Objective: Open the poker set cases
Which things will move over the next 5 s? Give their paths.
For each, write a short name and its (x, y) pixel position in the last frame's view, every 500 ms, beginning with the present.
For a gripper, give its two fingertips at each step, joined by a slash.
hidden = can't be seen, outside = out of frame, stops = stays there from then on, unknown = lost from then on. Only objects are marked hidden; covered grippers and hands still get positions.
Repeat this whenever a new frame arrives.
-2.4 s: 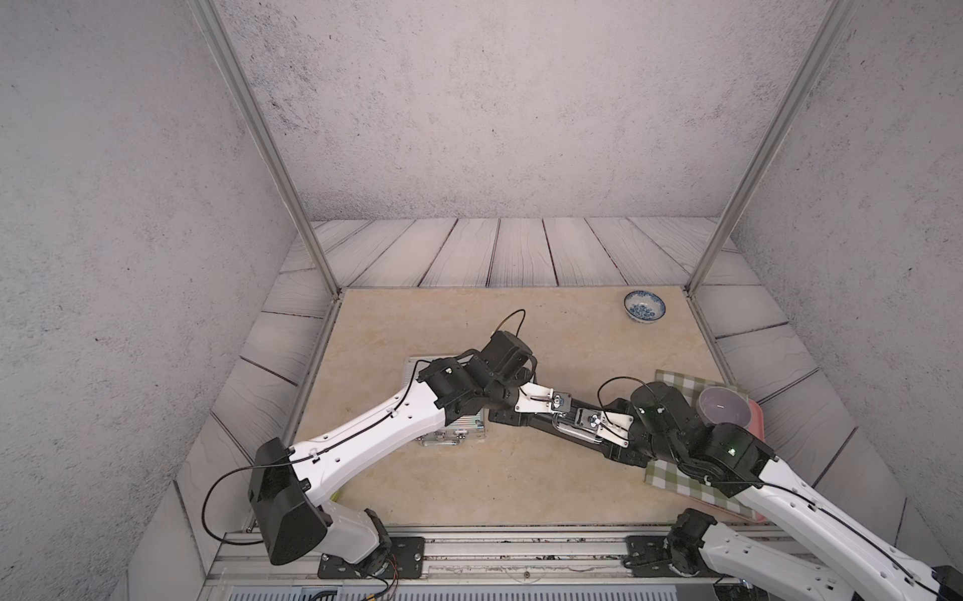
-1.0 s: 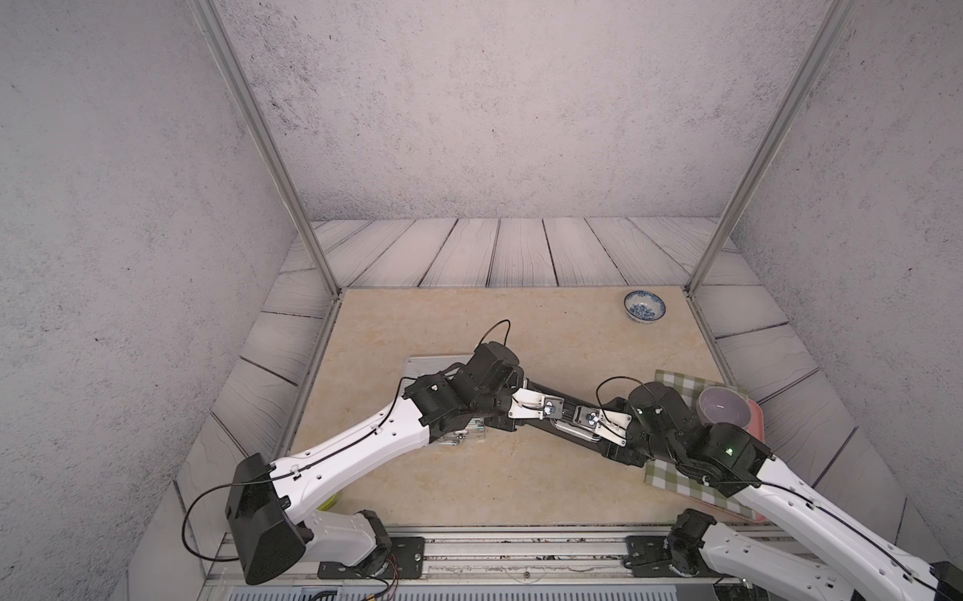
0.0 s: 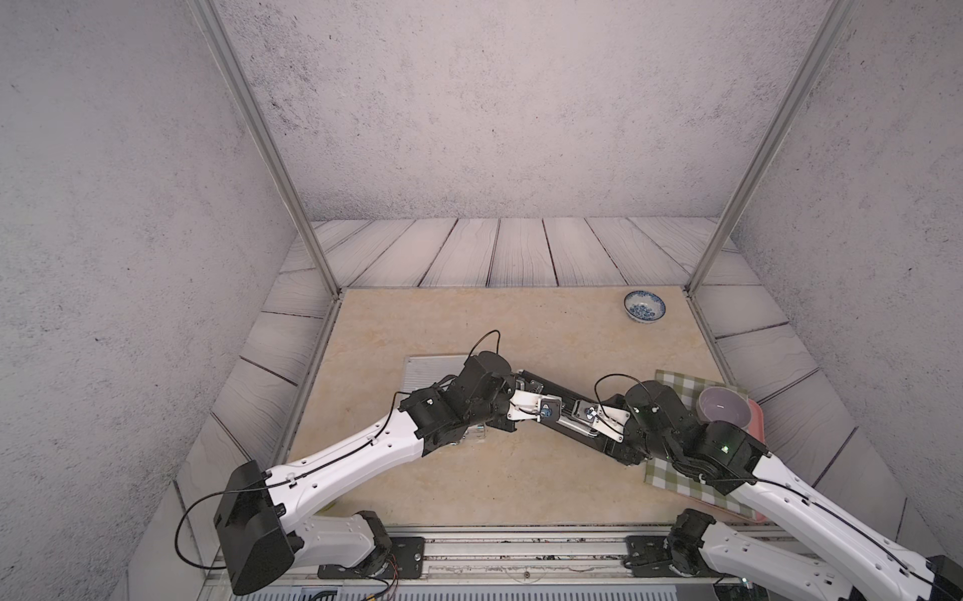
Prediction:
black poker case: (576, 416) (572, 421) (558, 442) (553, 447) (552, 445) stops
robot's left gripper: (530, 382)/(530, 395) (536, 364)/(537, 375) (528, 324)/(533, 345) (499, 395)/(498, 428) (498, 405)/(496, 441) (500, 405)/(500, 438) (505, 417)/(502, 449) (506, 417)/(503, 445) (503, 415)/(501, 439) (503, 413)/(501, 436) (503, 408)/(502, 428)
robot's right gripper: (592, 439)/(600, 409) (591, 442)/(599, 412) (580, 467)/(577, 433) (576, 463)/(575, 429) stops

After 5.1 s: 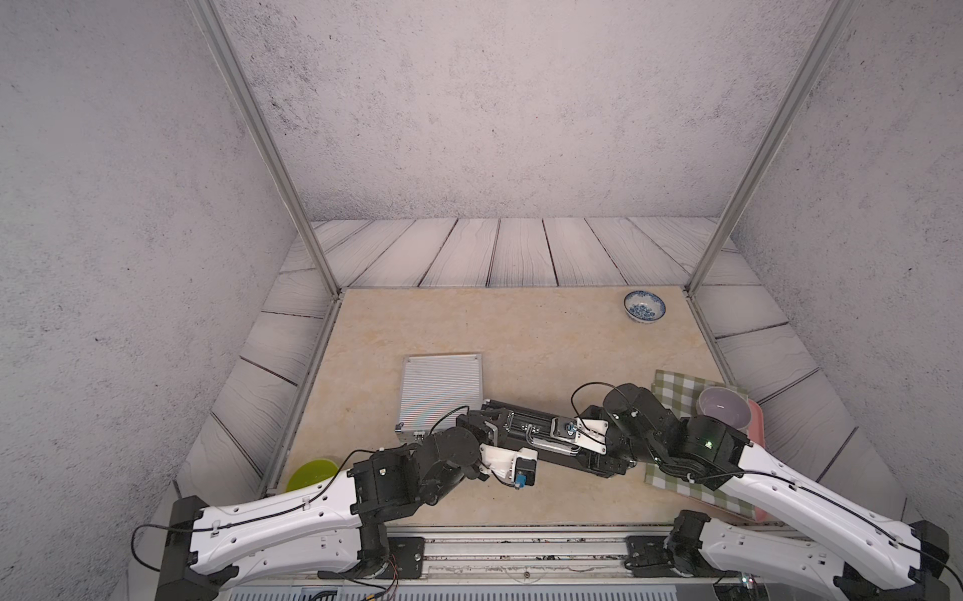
black poker case: (552, 437) (555, 436) (558, 433) (563, 430) (566, 427) (570, 422) (573, 421) (551, 464) (543, 471) (545, 454) (548, 421)
robot's left gripper: (503, 408)/(502, 427) (505, 403)/(504, 419) (507, 395)/(506, 410) (513, 390)/(511, 403) (518, 384)/(517, 396) (525, 377)/(524, 387) (532, 370)/(531, 379) (531, 300)/(534, 307) (485, 270)/(497, 284) (472, 350)/(483, 388) (491, 380)/(495, 419)
robot's right gripper: (572, 457)/(575, 424) (572, 456)/(577, 424) (572, 453)/(579, 421) (574, 450)/(583, 420) (577, 448)/(587, 418) (581, 443)/(593, 414) (584, 439)/(598, 411) (576, 460)/(582, 428) (567, 496)/(562, 459) (568, 466)/(569, 432) (569, 434)/(572, 405)

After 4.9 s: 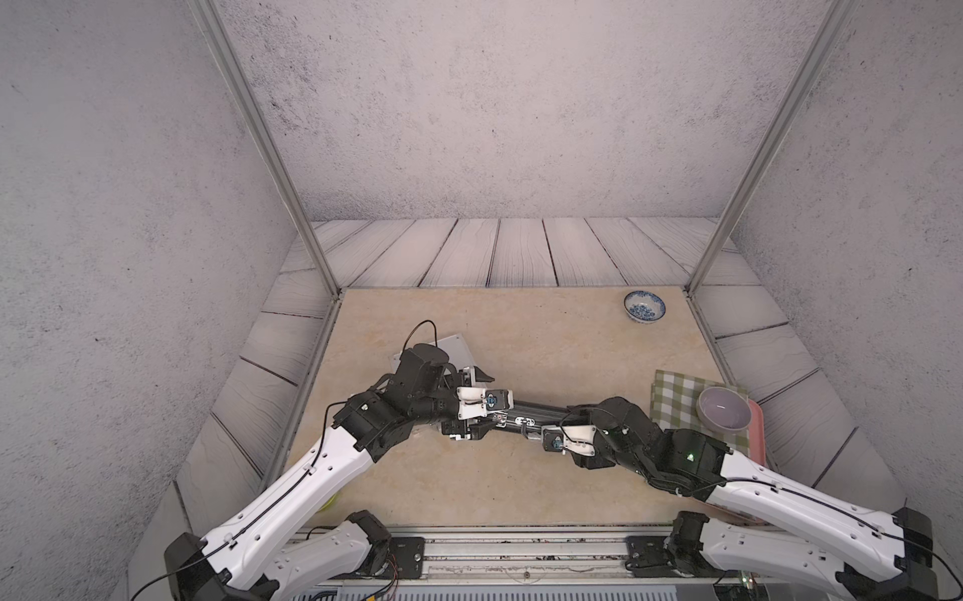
black poker case: (545, 424) (560, 410) stops
robot's left gripper: (491, 380)/(494, 420) (467, 355)/(486, 381) (458, 341)/(482, 357) (448, 343)/(475, 357) (445, 345)/(472, 356) (457, 376)/(480, 380) (478, 406)/(498, 404) (489, 424)/(506, 420) stops
robot's right gripper: (569, 437)/(572, 407) (580, 437)/(583, 410) (580, 437)/(581, 412) (576, 440)/(576, 414) (606, 479)/(596, 445) (595, 453)/(601, 416) (593, 403)/(623, 400) (612, 435)/(638, 448) (607, 436)/(630, 452) stops

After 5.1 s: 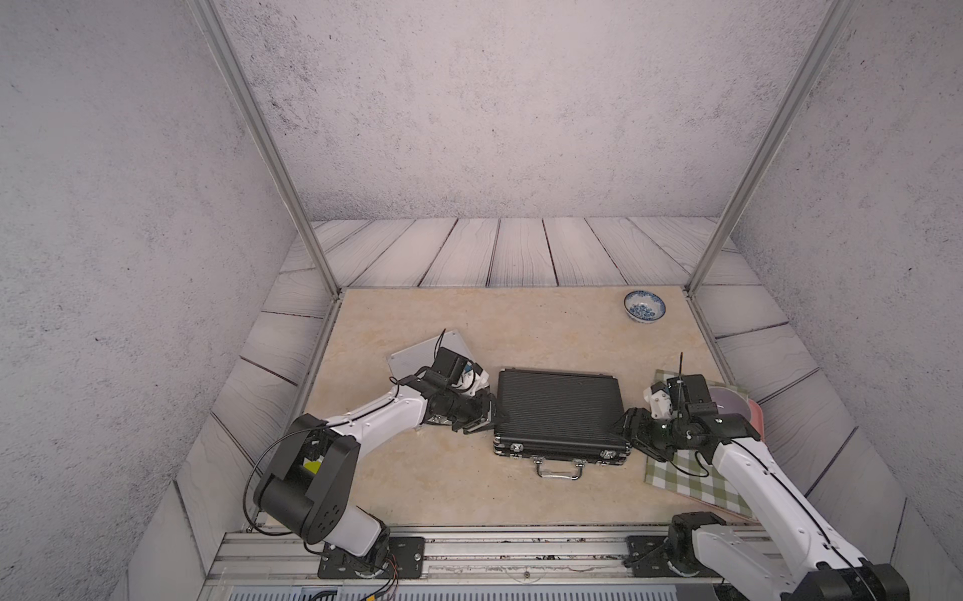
black poker case: (560, 415) (560, 409) (561, 400) (567, 379) (575, 360) stops
robot's left gripper: (496, 425)/(510, 419) (499, 391)/(512, 384) (499, 364)/(512, 355) (509, 331)/(519, 318) (516, 304)/(523, 287) (521, 296)/(527, 277) (516, 295)/(524, 270) (499, 295)/(507, 271) (419, 312)/(432, 298) (388, 399)/(400, 379) (395, 395)/(405, 376)
robot's right gripper: (609, 429)/(629, 443) (617, 388)/(635, 403) (618, 353)/(633, 370) (626, 312)/(636, 332) (639, 273)/(640, 296) (643, 275)/(640, 299) (643, 282)/(642, 311) (655, 290)/(657, 322) (633, 277)/(652, 301) (502, 360)/(525, 356) (474, 378)/(501, 370)

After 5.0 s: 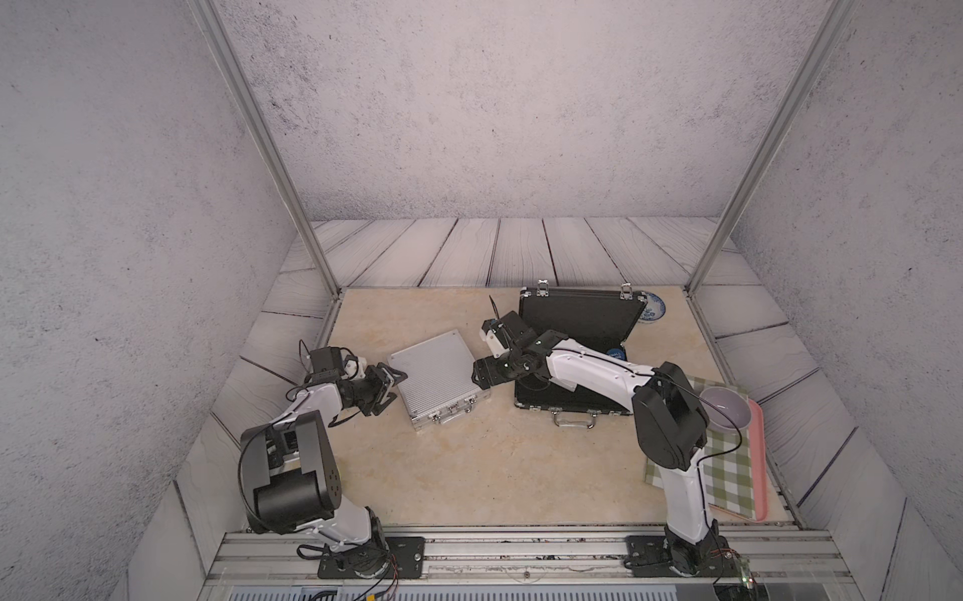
silver poker case: (439, 377) (445, 376) (454, 388) stops
robot's left gripper: (395, 395)/(405, 375) (408, 388)/(420, 371) (412, 398)/(426, 380) (410, 398)/(425, 381) (416, 412)/(428, 395) stops
robot's right gripper: (473, 378)/(500, 370) (469, 391)/(491, 386) (478, 406)/(504, 397) (486, 418)/(499, 394) (468, 443)/(468, 419) (465, 441)/(465, 420) (465, 440)/(465, 421) (464, 441)/(464, 423) (465, 442)/(465, 423) (466, 445)/(466, 426) (475, 465)/(476, 443)

